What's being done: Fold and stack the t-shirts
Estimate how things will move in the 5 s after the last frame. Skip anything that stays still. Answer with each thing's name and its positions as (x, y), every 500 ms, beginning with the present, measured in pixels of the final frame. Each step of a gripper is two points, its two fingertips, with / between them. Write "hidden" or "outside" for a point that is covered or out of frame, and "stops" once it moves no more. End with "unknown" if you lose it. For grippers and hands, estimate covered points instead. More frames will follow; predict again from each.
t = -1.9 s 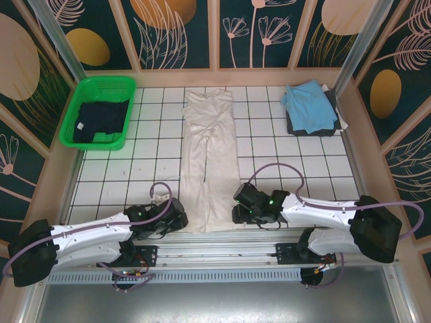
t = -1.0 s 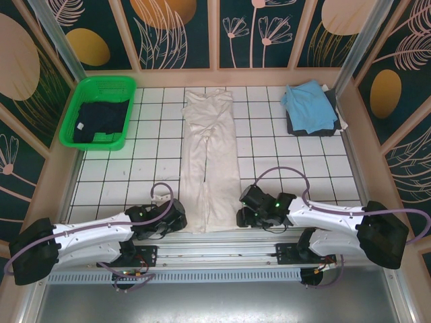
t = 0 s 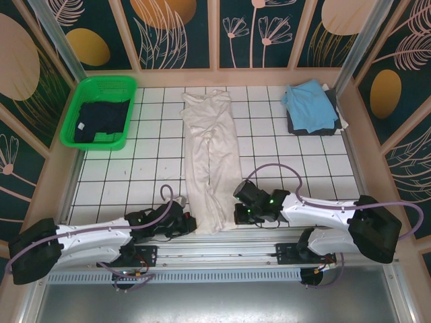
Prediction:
white t-shirt: (212, 164) (211, 157) (212, 143) (212, 138) (211, 137) (211, 137) (209, 137) stops
robot's left gripper: (196, 225)/(196, 225) (192, 209)/(192, 209) (190, 165)/(190, 165) (186, 146)/(187, 146) (188, 141)/(188, 141) (180, 133)/(187, 130) (195, 142)/(200, 140) (185, 143)/(191, 140) (181, 143)/(187, 140) (175, 144)/(182, 140) (174, 177)/(181, 174)
robot's right gripper: (237, 218)/(238, 218) (234, 199)/(234, 199) (243, 159)/(243, 159) (233, 136)/(233, 136) (231, 129)/(236, 131) (234, 130)/(240, 131) (227, 134)/(231, 134) (233, 138)/(238, 138) (225, 140)/(227, 140) (228, 139)/(236, 140) (228, 175)/(236, 175)

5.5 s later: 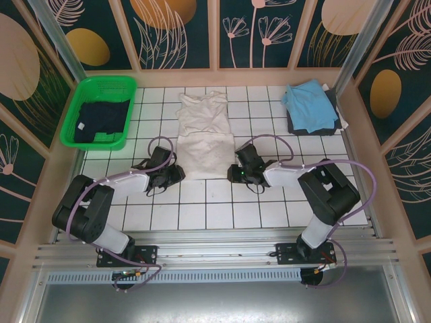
white t-shirt: (205, 137) (205, 137) (206, 140) (205, 139) (204, 136) (204, 134) (204, 134) (202, 136) (201, 145) (202, 151) (202, 151)
robot's left gripper: (174, 178)/(181, 175) (181, 176)/(181, 176) (181, 164)/(181, 164) (179, 138)/(179, 138) (175, 122)/(175, 122) (173, 112)/(179, 107) (179, 120)/(187, 115) (183, 113)/(191, 109) (207, 114)/(216, 111) (204, 110)/(221, 105) (173, 136)/(192, 131)
robot's right gripper: (230, 175)/(235, 175) (232, 174)/(232, 174) (231, 165)/(231, 165) (229, 136)/(229, 136) (231, 123)/(231, 123) (228, 112)/(232, 114) (222, 114)/(227, 115) (224, 119)/(228, 120) (221, 167)/(226, 168) (229, 140)/(240, 143) (217, 140)/(228, 141)

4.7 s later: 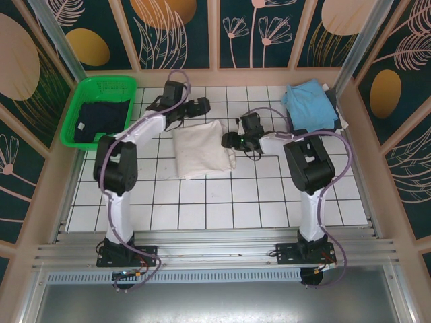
white t-shirt: (202, 151) (203, 151) (203, 151) (212, 146) (248, 121) (294, 84) (302, 97) (308, 101) (311, 102) stops
robot's left gripper: (188, 111)/(207, 106) (171, 139)/(191, 133) (169, 137)/(189, 131) (165, 137)/(186, 131) (158, 135)/(179, 129) (156, 136)/(177, 130) (156, 137)/(177, 131) (157, 136)/(178, 130) (157, 137)/(178, 131) (158, 137)/(179, 131) (159, 140)/(180, 134)
robot's right gripper: (224, 142)/(235, 144) (216, 139)/(226, 139) (218, 142)/(220, 142) (226, 133)/(227, 133) (253, 105)/(254, 105) (299, 71)/(299, 71) (316, 89)/(316, 89) (328, 87)/(329, 87) (329, 89)/(330, 89) (338, 94)/(349, 99) (320, 91)/(333, 97)

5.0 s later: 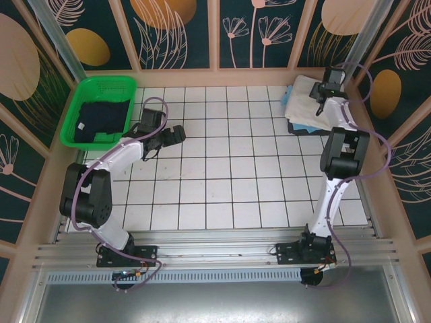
robot's left gripper: (159, 140)/(180, 134) (160, 140)/(181, 134) (160, 140)/(181, 135) (161, 141)/(181, 136) (160, 141)/(181, 137) (160, 142)/(181, 138) (159, 143)/(180, 138) (159, 143)/(180, 139) (154, 138)/(176, 133) (119, 143)/(144, 136) (108, 154)/(132, 145)
robot's right gripper: (319, 91)/(333, 96) (314, 92)/(330, 100) (299, 75)/(313, 81) (298, 83)/(304, 85) (296, 85)/(302, 86) (298, 85)/(298, 85) (291, 88)/(291, 88) (289, 90)/(296, 89) (288, 101)/(309, 105) (294, 138)/(318, 143) (297, 147)/(320, 153)

